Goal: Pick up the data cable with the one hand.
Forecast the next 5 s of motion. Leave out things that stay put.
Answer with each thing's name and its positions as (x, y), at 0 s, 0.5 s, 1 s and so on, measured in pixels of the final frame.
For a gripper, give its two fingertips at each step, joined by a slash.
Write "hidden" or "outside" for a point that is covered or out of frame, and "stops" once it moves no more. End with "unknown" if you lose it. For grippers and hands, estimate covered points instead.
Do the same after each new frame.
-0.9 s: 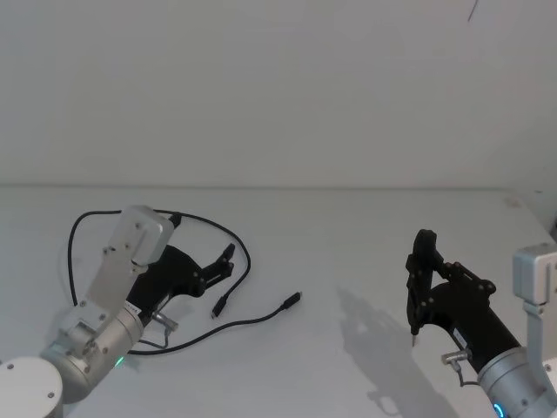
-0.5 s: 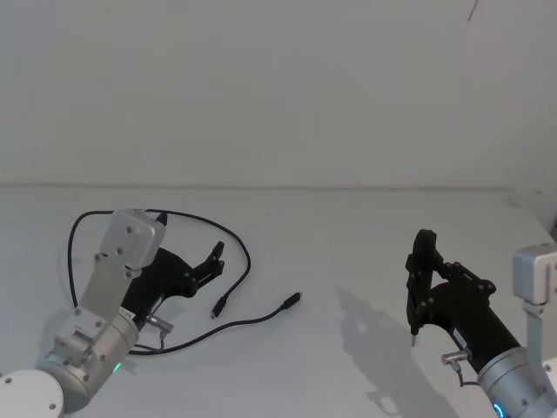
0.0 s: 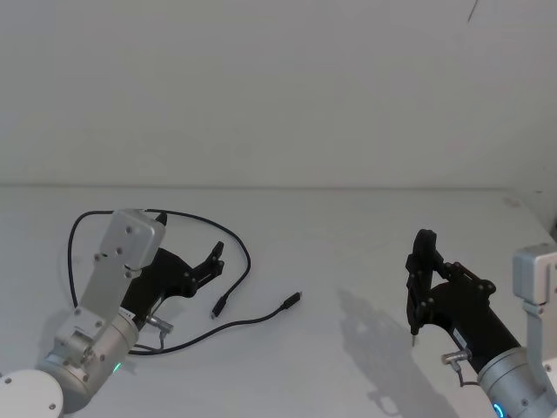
black data cable: (174, 279) (174, 279) (174, 279) (174, 279) (174, 279) (174, 279) (174, 279) (175, 279) (180, 280) (184, 281) (186, 280)
black voltage tester pen: (419, 280) (419, 280) (419, 280) (419, 280) (419, 280) (419, 280) (419, 280) (419, 280) (419, 280) (419, 280) (411, 267)
left gripper: (164, 214)/(221, 244) (165, 215)/(222, 245) (185, 230)/(237, 263) (211, 266)/(253, 304) (218, 293)/(253, 332) (215, 303)/(247, 340) (222, 309)/(248, 336) (236, 312)/(247, 326) (244, 316)/(250, 325) (249, 316)/(252, 322) (248, 311)/(252, 317)
right gripper: (413, 259)/(432, 253) (413, 259)/(432, 253) (413, 259)/(432, 253) (413, 259)/(432, 253) (413, 258)/(432, 252) (413, 255)/(432, 250) (413, 254)/(432, 249) (413, 255)/(432, 250) (413, 257)/(432, 252) (413, 258)/(432, 253) (406, 246)/(424, 242)

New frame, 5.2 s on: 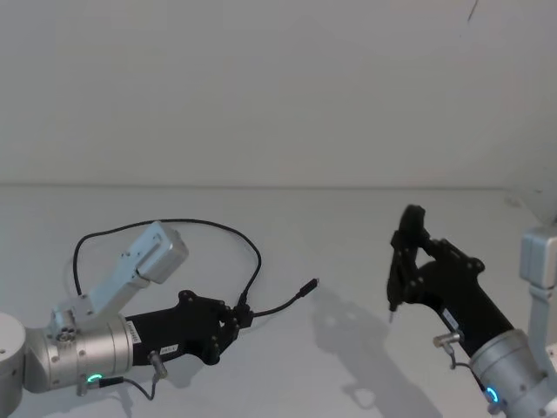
black voltage tester pen: (403, 256) (362, 227) (339, 221) (336, 217) (350, 201) (358, 203) (362, 211) (366, 219) (357, 217) (347, 219) (343, 219)
right gripper: (399, 236)/(417, 232) (359, 208)/(377, 203) (337, 203)/(356, 198) (336, 199)/(353, 194) (353, 183)/(367, 179) (359, 185)/(374, 181) (361, 193)/(377, 189) (364, 200)/(381, 197) (355, 199)/(372, 195) (346, 201)/(364, 198) (342, 200)/(359, 197)

